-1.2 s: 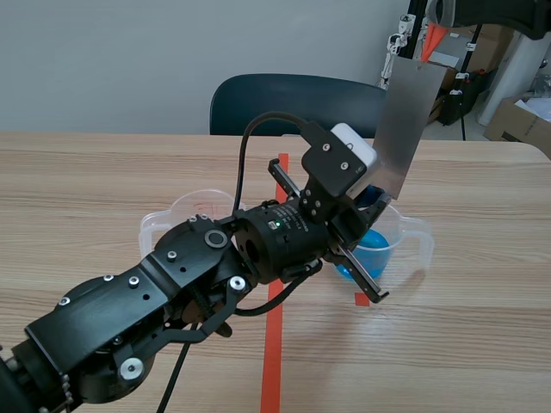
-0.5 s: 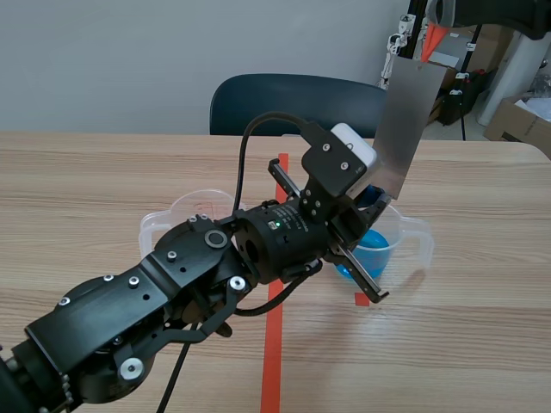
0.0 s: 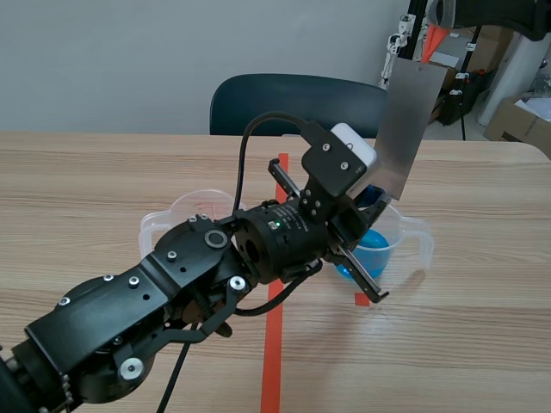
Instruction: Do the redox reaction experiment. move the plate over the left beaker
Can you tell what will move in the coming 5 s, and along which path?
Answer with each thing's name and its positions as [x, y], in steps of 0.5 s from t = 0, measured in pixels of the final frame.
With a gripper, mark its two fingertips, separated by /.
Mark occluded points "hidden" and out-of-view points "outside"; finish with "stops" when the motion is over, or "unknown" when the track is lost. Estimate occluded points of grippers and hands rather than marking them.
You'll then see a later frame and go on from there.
metal plate with orange loop: [402, 128] [402, 129] [397, 125] [381, 113] [319, 114] [257, 114] [197, 110] [188, 121] [190, 129] [193, 137] [196, 140]
robot's left gripper: [384, 200]/[384, 200] [344, 215]/[344, 215] [264, 235]/[267, 239] [168, 233]/[207, 274] [75, 325]/[113, 361] outside/[38, 406] outside/[50, 404] outside/[52, 392] [13, 339]/[92, 381] stops
robot's right gripper: [442, 8]/[443, 8] [442, 9]/[443, 9] [439, 9]/[440, 9] outside outside outside outside [186, 14]/[188, 14] [183, 17]/[185, 17] [187, 25]/[188, 26] [188, 29]/[189, 29]

